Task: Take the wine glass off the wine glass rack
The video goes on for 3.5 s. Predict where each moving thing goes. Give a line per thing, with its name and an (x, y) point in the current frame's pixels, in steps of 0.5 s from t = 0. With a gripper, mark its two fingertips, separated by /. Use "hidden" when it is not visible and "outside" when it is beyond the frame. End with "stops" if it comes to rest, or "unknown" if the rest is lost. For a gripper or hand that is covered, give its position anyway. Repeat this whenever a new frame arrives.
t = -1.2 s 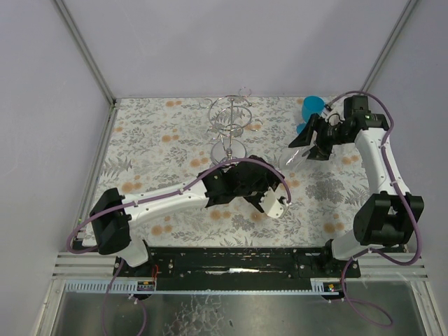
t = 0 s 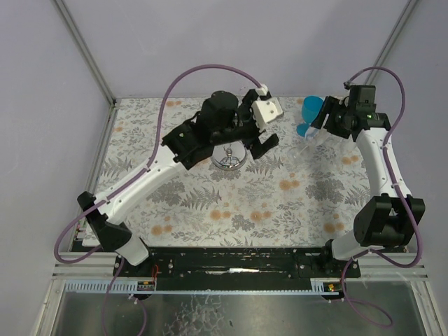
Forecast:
clear wine glass: (308, 142) (311, 141) (314, 143) (316, 143) stops
robot's left gripper: (264, 115)/(277, 142) (253, 108)/(270, 130) (249, 108)/(266, 129) (248, 110)/(265, 131) (248, 111)/(265, 131) (247, 110)/(265, 130) (240, 106)/(258, 124) (199, 95)/(221, 103)
robot's right gripper: (313, 125)/(330, 131) (307, 122)/(325, 123) (309, 134)/(328, 136) (312, 132)/(331, 133) (312, 133)/(330, 134) (310, 132)/(332, 133) (313, 119)/(339, 122) (311, 109)/(337, 115)

